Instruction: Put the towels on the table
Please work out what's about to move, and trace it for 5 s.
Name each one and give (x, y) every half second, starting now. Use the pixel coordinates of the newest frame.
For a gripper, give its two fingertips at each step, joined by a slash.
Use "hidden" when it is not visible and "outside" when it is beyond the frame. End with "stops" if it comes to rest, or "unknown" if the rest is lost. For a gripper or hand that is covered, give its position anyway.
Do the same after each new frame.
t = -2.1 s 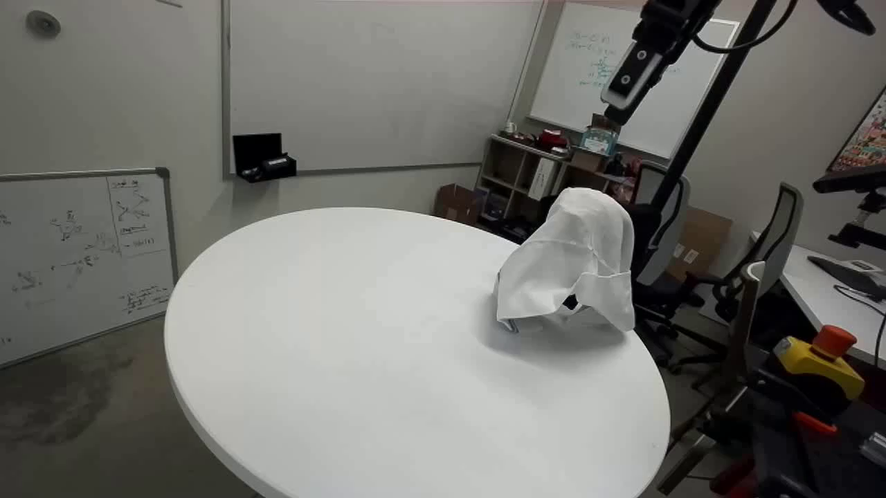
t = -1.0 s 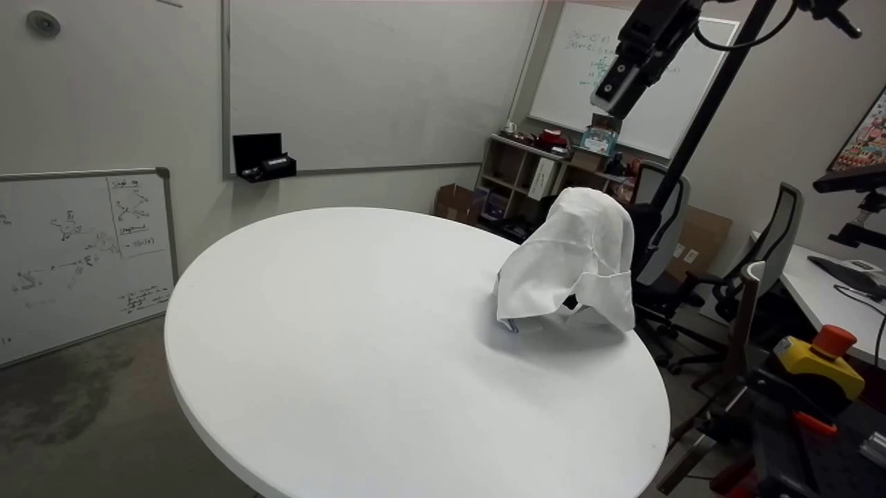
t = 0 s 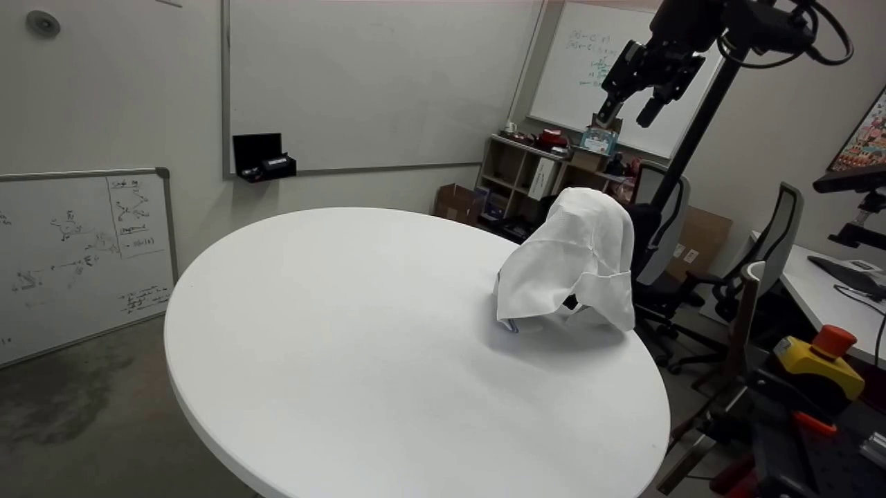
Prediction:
white towel with blue stripes: (572, 266) (572, 266) (572, 266) (572, 266) (572, 266) (572, 266) (572, 266) (572, 265) (572, 263) (573, 250) (562, 217)
black printed shirt: (581, 260) (581, 260) (581, 260) (581, 260) (581, 260) (581, 260) (581, 260) (581, 259) (581, 258) (584, 245) (580, 221)
gripper: (638, 124)/(601, 125) (656, 131)/(614, 132) (644, 166)/(604, 161) (630, 179)/(592, 172) (624, 189)/(585, 185) (619, 198)/(583, 195) (612, 207)/(586, 205) (601, 209)/(598, 209) (599, 207)/(599, 207) (593, 183)/(592, 183) (591, 153)/(590, 153)

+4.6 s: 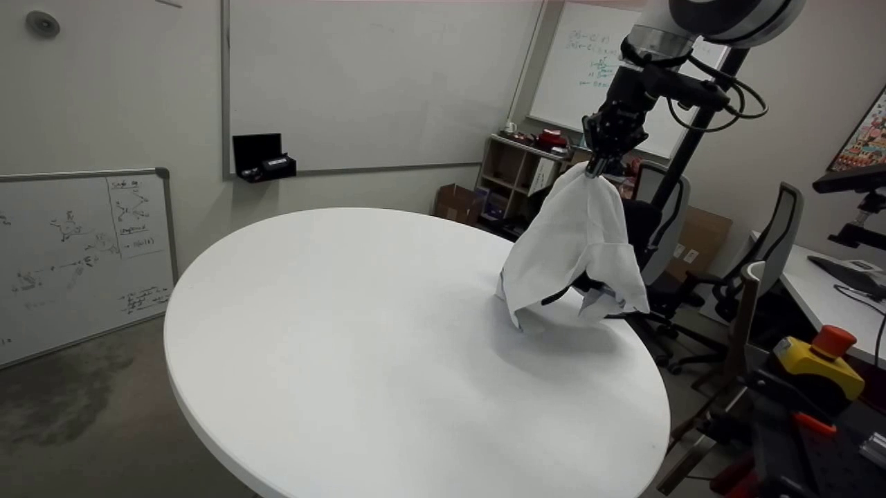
white towel with blue stripes: (573, 248) (559, 210) (546, 172) (532, 137) (516, 140) (500, 143) (525, 154) (613, 176) (634, 241) (613, 313) (579, 338)
black printed shirt: (584, 242) (579, 216) (574, 189) (566, 166) (518, 185) (469, 204) (474, 217) (559, 221) (566, 260) (549, 307) (532, 330)
gripper: (592, 177)/(591, 177) (592, 147)/(591, 147) (592, 101)/(591, 100) outside outside outside outside (653, 22)/(653, 22) (665, 88)/(665, 88) (639, 166)/(640, 167) (596, 207)/(596, 207)

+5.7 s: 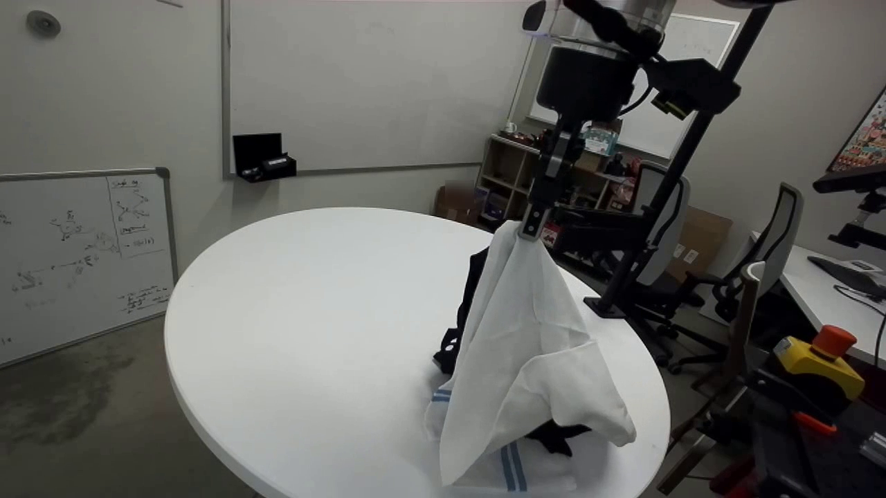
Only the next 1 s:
white towel with blue stripes: (526, 368) (526, 399) (525, 430)
black printed shirt: (507, 361) (512, 378) (518, 395)
gripper: (529, 230)/(527, 236) (523, 207)/(509, 225) (523, 181)/(501, 197)

